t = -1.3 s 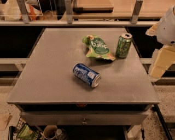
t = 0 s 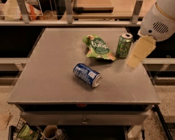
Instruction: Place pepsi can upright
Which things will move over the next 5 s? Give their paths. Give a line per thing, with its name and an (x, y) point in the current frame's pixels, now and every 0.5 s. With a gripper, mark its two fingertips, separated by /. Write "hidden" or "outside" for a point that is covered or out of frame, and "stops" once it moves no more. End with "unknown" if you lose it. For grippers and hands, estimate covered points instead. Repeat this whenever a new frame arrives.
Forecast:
blue pepsi can: (87, 75) (87, 75) (87, 75) (87, 75) (87, 75) (87, 75) (87, 75) (87, 75) (87, 75) (88, 70) (89, 59)
robot gripper: (128, 69)/(134, 43) (110, 71)/(122, 48) (102, 72)/(116, 50) (93, 76)/(108, 52) (84, 80)/(100, 53) (75, 84)/(93, 56) (72, 87)/(90, 58) (71, 86)/(89, 61) (77, 83)/(89, 65) (80, 77)/(89, 64) (80, 65)/(90, 54)

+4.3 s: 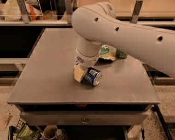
blue pepsi can: (88, 74) (89, 63) (93, 57) (99, 53) (103, 52) (105, 53) (106, 56) (106, 62) (106, 66) (106, 69) (106, 72)
robot gripper: (80, 81)/(89, 67) (80, 69)/(90, 57) (83, 61)/(92, 50) (89, 56)/(95, 45) (92, 55)/(97, 44) (94, 56)/(99, 45) (94, 58)/(100, 48) (95, 62)/(101, 53) (95, 66)/(101, 57) (96, 68)/(102, 59) (95, 71)/(102, 62)

